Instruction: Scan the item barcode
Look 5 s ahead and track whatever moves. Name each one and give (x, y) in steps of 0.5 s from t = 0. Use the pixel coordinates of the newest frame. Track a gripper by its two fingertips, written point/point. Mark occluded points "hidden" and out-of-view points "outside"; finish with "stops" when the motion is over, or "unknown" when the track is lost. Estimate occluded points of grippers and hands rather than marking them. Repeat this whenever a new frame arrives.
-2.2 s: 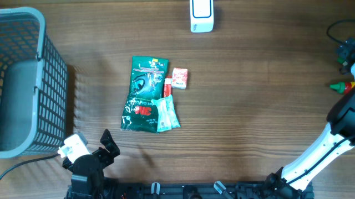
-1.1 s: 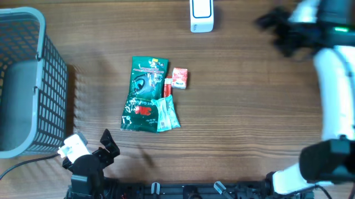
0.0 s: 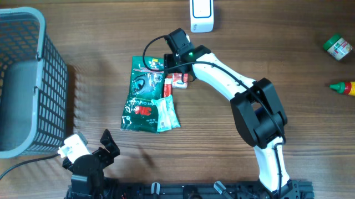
small red and white tissue pack: (180, 78) (180, 78) (185, 91) (185, 91) (185, 91) (185, 91) (185, 91) (192, 94) (203, 98) (212, 113) (223, 120)
robot's right gripper: (167, 64)/(183, 63) (176, 66)/(187, 65) (200, 83)/(201, 83) (215, 96)/(220, 97) (198, 72)/(222, 67) (187, 81)/(198, 71) (183, 93)/(192, 83) (181, 91)/(181, 91) (211, 98)/(212, 98) (218, 119)/(219, 120) (225, 123)/(226, 124)

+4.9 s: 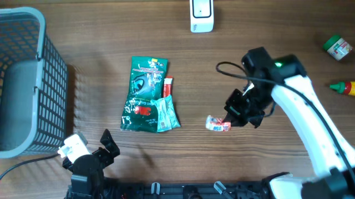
small red and white tissue pack: (219, 124) (242, 104) (217, 60) (195, 11) (202, 7) (209, 3) (253, 26) (322, 68) hidden hidden (334, 73)
robot's right gripper: (224, 124)/(225, 125) (251, 103)/(252, 104) (223, 55)/(224, 56) (201, 9)/(202, 9) outside outside (300, 20)/(301, 20) (333, 62)/(345, 72) outside (213, 53)/(232, 53) (177, 96)/(189, 90)

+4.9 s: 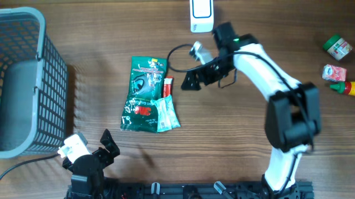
light teal wipes packet: (166, 113) (166, 113) (161, 115) (162, 115) (162, 115) (161, 116) (177, 104) (184, 99) (187, 97) stops
red stick sachet: (167, 95) (167, 95) (158, 96) (158, 96) (158, 96) hidden (184, 85) (189, 81) (195, 77) stops
green 3M gloves bag: (144, 94) (144, 94) (136, 97) (136, 97) (136, 97) (136, 97) (139, 93) stops
robot's right gripper: (181, 90)/(195, 83) (161, 110)/(170, 100) (160, 107)/(160, 106) (180, 101)/(180, 101) (160, 108)/(161, 108) (156, 121)/(156, 121) (171, 106)/(171, 106) (183, 86)/(187, 88) (176, 75)/(199, 71) (171, 87)/(189, 76) (168, 90)/(183, 78)

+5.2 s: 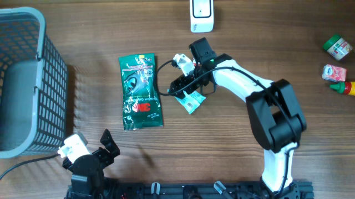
light teal wipes packet: (187, 97) (190, 105) (203, 92) (221, 109) (212, 96) (203, 82) (200, 64) (206, 36) (208, 9) hidden hidden
robot's right gripper: (170, 94)/(184, 82) (184, 98)/(184, 97) (201, 82)/(202, 83) (222, 99)/(224, 99) (232, 104)/(233, 103) (211, 81)/(212, 81) (201, 61)/(202, 59) (206, 22)/(207, 21) (201, 10)/(202, 8) outside outside

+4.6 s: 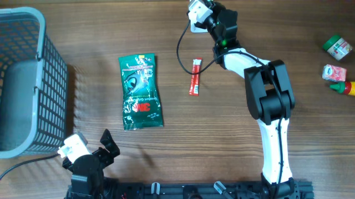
red stick sachet: (195, 77) (195, 77) (195, 77) (195, 77) (195, 77) (195, 77) (195, 77) (193, 79) (197, 84) (212, 86) (226, 83)
robot's right gripper: outside outside (295, 11)/(297, 11) (300, 34)/(328, 29) (303, 2)/(329, 13) (193, 53)/(215, 56) (196, 66)/(214, 68) (196, 68)/(208, 69) (196, 77)/(197, 77) (222, 79)/(223, 79) (231, 72)/(231, 72)

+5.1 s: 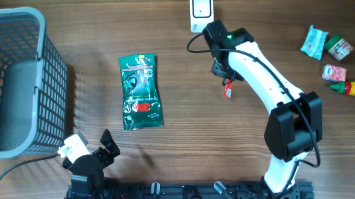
red stick sachet: (229, 83) (227, 98) hidden (207, 102) (208, 103) (209, 107) (211, 106) (215, 105) (217, 105) hidden hidden
robot's right gripper: (233, 75)/(233, 75) (228, 91)/(228, 91) (195, 96)/(199, 95) (193, 93)/(209, 88) (196, 99)/(204, 96) (201, 100)/(202, 100) (206, 90)/(206, 90) (220, 86)/(220, 86) (228, 80)/(229, 81) (233, 36)/(233, 36) outside

